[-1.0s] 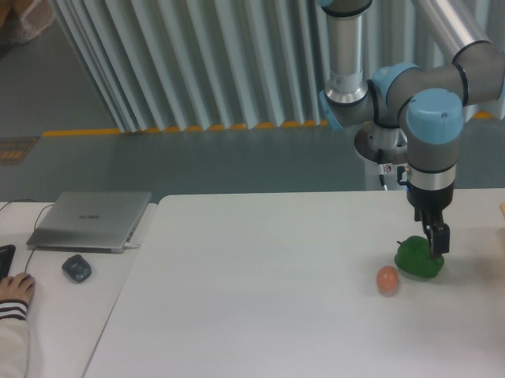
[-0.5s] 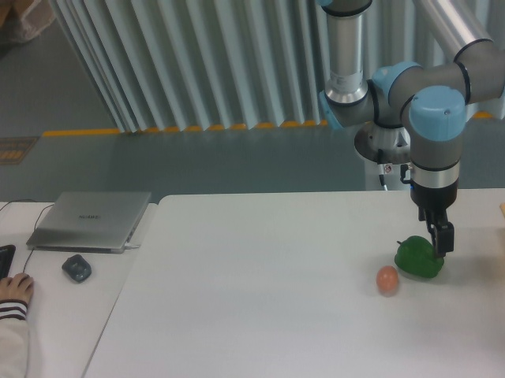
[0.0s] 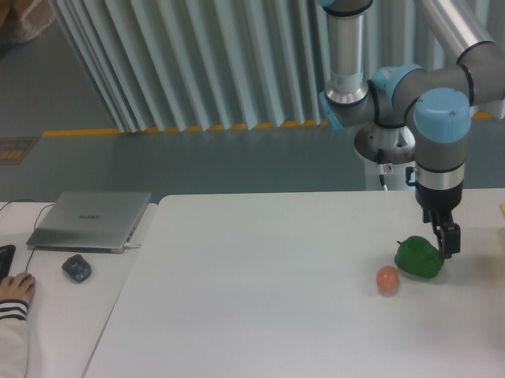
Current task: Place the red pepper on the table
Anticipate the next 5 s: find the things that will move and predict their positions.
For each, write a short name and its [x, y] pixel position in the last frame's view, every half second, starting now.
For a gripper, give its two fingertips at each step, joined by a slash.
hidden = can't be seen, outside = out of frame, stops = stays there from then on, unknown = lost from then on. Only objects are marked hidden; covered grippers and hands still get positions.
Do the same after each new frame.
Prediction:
gripper: [445, 256]/[429, 223] [454, 261]/[437, 230] [473, 258]/[452, 227] [503, 254]/[477, 223] outside outside outside outside outside outside outside

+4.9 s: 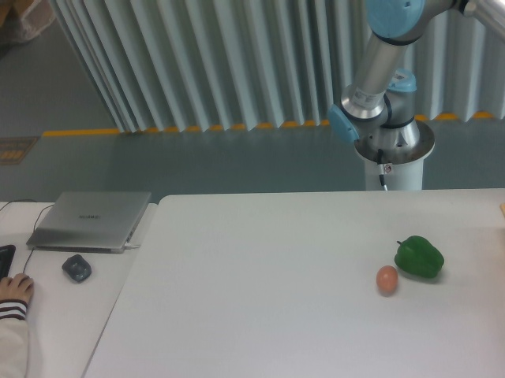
red pepper: hidden hidden hidden hidden hidden hidden [503, 245] [464, 265] [435, 283] [425, 299] [421, 313]
gripper: outside outside outside outside outside outside outside [489, 259]/[468, 242] [447, 287]/[426, 271] [436, 303]/[416, 288] [439, 310]/[414, 291]

